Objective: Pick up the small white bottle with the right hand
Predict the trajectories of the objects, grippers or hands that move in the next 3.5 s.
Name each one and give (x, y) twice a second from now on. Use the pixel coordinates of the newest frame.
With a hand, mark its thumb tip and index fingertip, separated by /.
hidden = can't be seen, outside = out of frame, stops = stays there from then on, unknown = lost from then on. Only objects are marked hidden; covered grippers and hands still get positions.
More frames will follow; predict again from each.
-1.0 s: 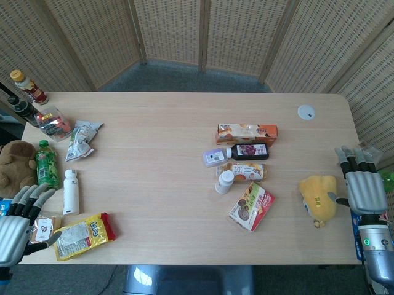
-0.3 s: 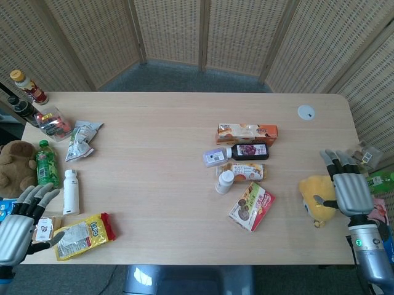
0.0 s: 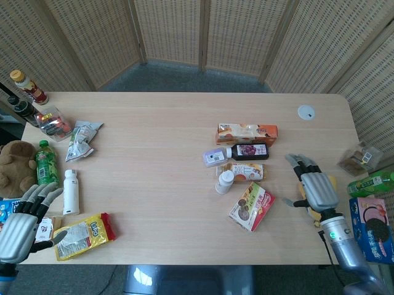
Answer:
small white bottle: (225, 182) (225, 182) (225, 182) (225, 182) (225, 183) (225, 183) (233, 170) (241, 153)
left robot hand: (67, 232)/(62, 189) (63, 232)/(58, 189) (62, 232)/(57, 189) (58, 232)/(52, 189) (52, 232)/(46, 190) (52, 232)/(46, 189) (55, 233)/(48, 191) (57, 234)/(49, 192)
right robot hand: (283, 199)/(286, 155) (246, 197)/(245, 154) (231, 197)/(230, 157) (219, 194)/(218, 154) (215, 190)/(213, 162) (214, 187)/(217, 173) (221, 175)/(226, 160) (228, 159)/(234, 145)

